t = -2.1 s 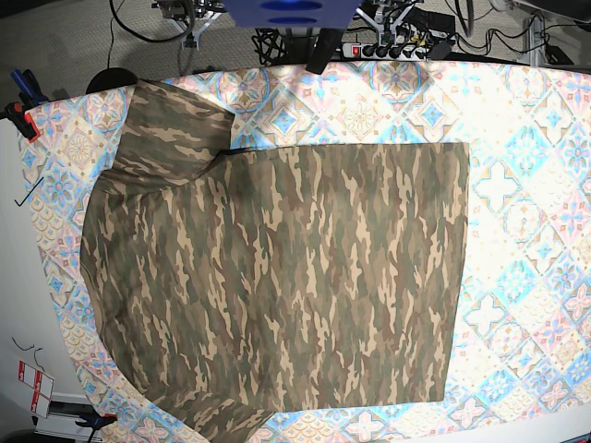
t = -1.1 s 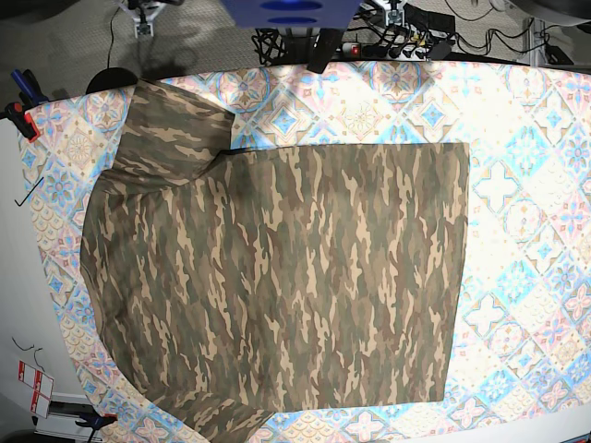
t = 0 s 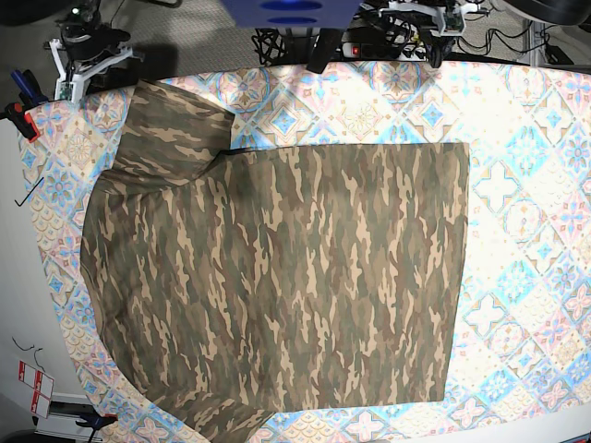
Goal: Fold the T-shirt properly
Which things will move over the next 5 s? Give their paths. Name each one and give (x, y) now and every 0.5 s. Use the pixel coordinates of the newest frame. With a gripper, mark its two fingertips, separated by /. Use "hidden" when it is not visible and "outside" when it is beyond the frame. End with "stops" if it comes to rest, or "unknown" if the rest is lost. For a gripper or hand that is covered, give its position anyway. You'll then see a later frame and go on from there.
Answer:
robot's left gripper: (428, 58)/(428, 58) (451, 71)/(437, 72) (450, 74)/(441, 75) (450, 74)/(441, 75) (449, 73)/(441, 74) (449, 73)/(441, 74) (450, 74)/(441, 75) (438, 78)/(414, 87) (476, 86)/(457, 99) (481, 130)/(461, 142) (462, 138)/(442, 150)
robot's right gripper: (107, 74)/(107, 73) (140, 113)/(125, 113) (138, 95)/(129, 92) (148, 92)/(137, 87) (142, 100)/(130, 94) (151, 97)/(137, 93) (158, 94)/(153, 94) stops

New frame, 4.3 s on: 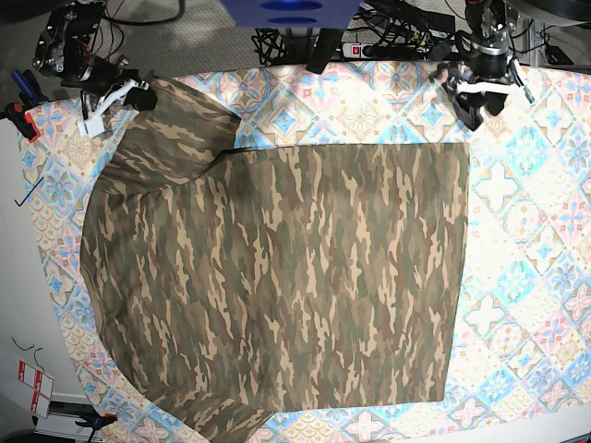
camouflage T-shirt: (269, 266) (269, 266) (269, 266) (269, 265) (266, 262) (271, 250) (275, 239) (276, 230) stops
robot's left gripper: (482, 112)/(462, 124) (472, 145)/(453, 157) (456, 142)/(436, 154) (441, 149)/(430, 156) (429, 142)/(428, 143) (445, 127)/(444, 127) (448, 111)/(447, 111) (449, 98)/(448, 99) (450, 101)/(449, 101) (446, 108)/(445, 109) (436, 129)/(435, 129)
robot's right gripper: (156, 92)/(156, 92) (156, 92)/(156, 92) (156, 92)/(156, 92) (156, 92)/(156, 92) (149, 103)/(149, 103) (146, 90)/(146, 90) (147, 73)/(146, 73) (138, 61)/(137, 61) (138, 59)/(138, 59) (138, 74)/(137, 74) (135, 100)/(134, 100)

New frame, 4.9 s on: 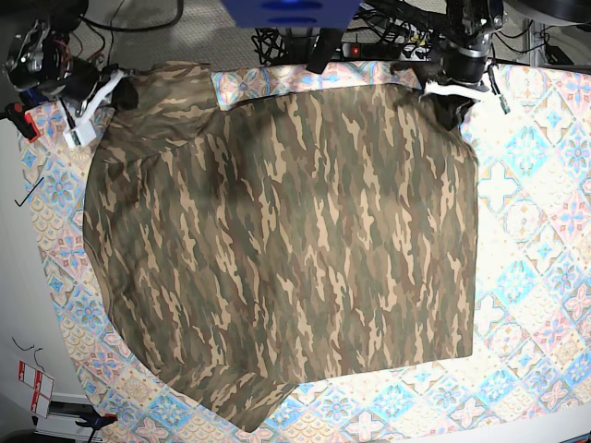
camouflage T-shirt: (275, 227) (276, 235) (277, 242) (277, 250) (279, 256) (281, 262) (283, 266) (285, 270) (287, 273) (289, 276) (290, 278)
robot's left gripper: (438, 121)/(437, 122) (441, 136)/(440, 137) (441, 153)/(440, 154) (464, 166)/(463, 167) (459, 166)/(458, 167) (460, 182)/(459, 183) (463, 182)/(463, 183) (460, 188)/(460, 189) (463, 198)/(462, 198) (472, 202)/(471, 203) (472, 212)/(471, 213)
robot's right gripper: (135, 92)/(135, 92) (127, 124)/(126, 124) (129, 144)/(128, 144) (138, 161)/(137, 161) (139, 189)/(138, 189) (128, 204)/(128, 204) (136, 227)/(136, 227) (148, 235)/(147, 235) (154, 249)/(153, 249) (168, 263)/(168, 263) (163, 270)/(163, 270)

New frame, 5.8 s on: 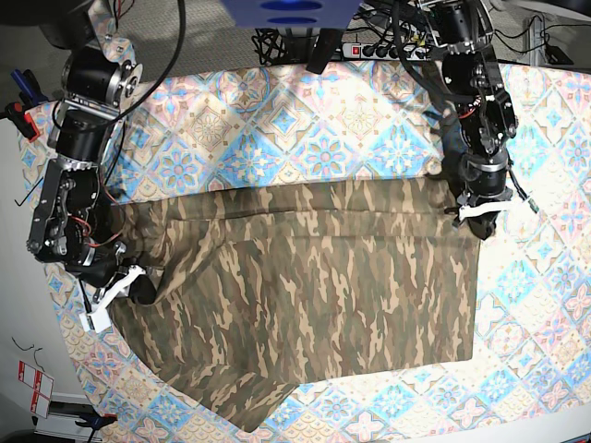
robot's left gripper: (472, 231)/(472, 232) (470, 234)/(470, 235) (468, 233)/(467, 234) (470, 245)/(469, 246) (465, 244)/(465, 245) (500, 239)/(489, 258) (503, 187)/(486, 204) (503, 170)/(485, 187) (503, 166)/(485, 182) (502, 165)/(485, 182) (494, 154)/(478, 170)
robot's right gripper: (154, 285)/(153, 285) (156, 281)/(156, 281) (156, 286)/(156, 286) (155, 290)/(155, 290) (157, 291)/(156, 291) (161, 307)/(141, 304) (124, 257)/(104, 251) (108, 234)/(90, 225) (106, 206)/(88, 196) (115, 209)/(99, 201) (106, 186)/(97, 183)

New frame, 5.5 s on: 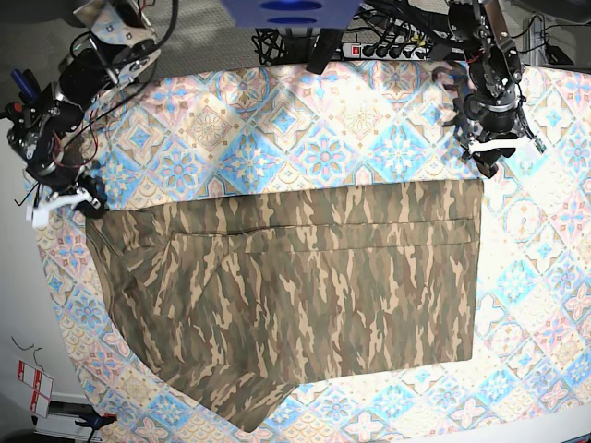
camouflage T-shirt: (288, 284) (288, 284) (288, 284) (288, 284) (288, 284) (288, 284) (288, 284) (289, 284) (289, 280) (290, 259) (288, 241)
robot's left gripper: (495, 156)/(478, 172) (503, 157)/(486, 173) (504, 157)/(486, 173) (504, 157)/(487, 173) (504, 157)/(486, 173) (516, 153)/(505, 171) (476, 169)/(466, 187) (460, 190)/(449, 207) (454, 191)/(454, 191) (461, 165)/(461, 166) (457, 142)/(456, 142)
robot's right gripper: (106, 205)/(104, 203) (106, 209)/(103, 197) (101, 221)/(101, 208) (111, 230)/(110, 217) (111, 224)/(111, 223) (116, 221)/(116, 220) (118, 220)/(118, 219) (118, 218)/(118, 217) (117, 217)/(117, 216) (109, 183)/(108, 182) (100, 148)/(100, 147)

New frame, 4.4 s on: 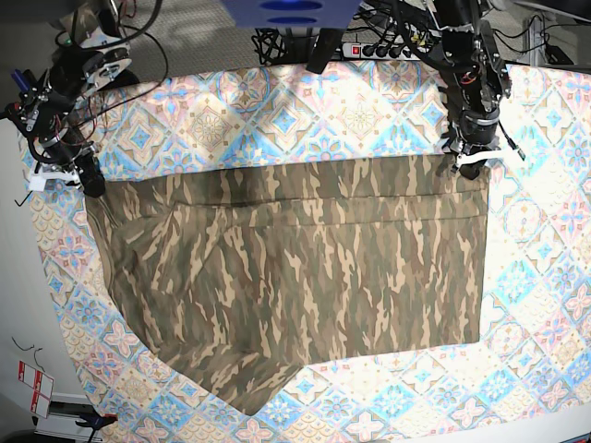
camouflage T-shirt: (290, 263) (288, 245) (285, 228) (283, 212) (282, 201) stops
robot's left gripper: (460, 169)/(460, 170) (456, 144)/(456, 145) (456, 120)/(455, 121) (459, 108)/(459, 108) (459, 96)/(458, 96) (464, 88)/(450, 98) (536, 91)/(522, 107) (542, 175)/(542, 175) (493, 236)/(492, 236) (499, 259)/(499, 259) (503, 262)/(503, 262)
robot's right gripper: (109, 189)/(108, 187) (106, 160)/(106, 159) (93, 129)/(93, 129) (94, 114)/(94, 113) (94, 114)/(94, 113) (96, 113)/(89, 103) (68, 121)/(56, 107) (119, 248)/(107, 247) (154, 275)/(154, 275) (144, 305)/(144, 305) (131, 291)/(131, 291)

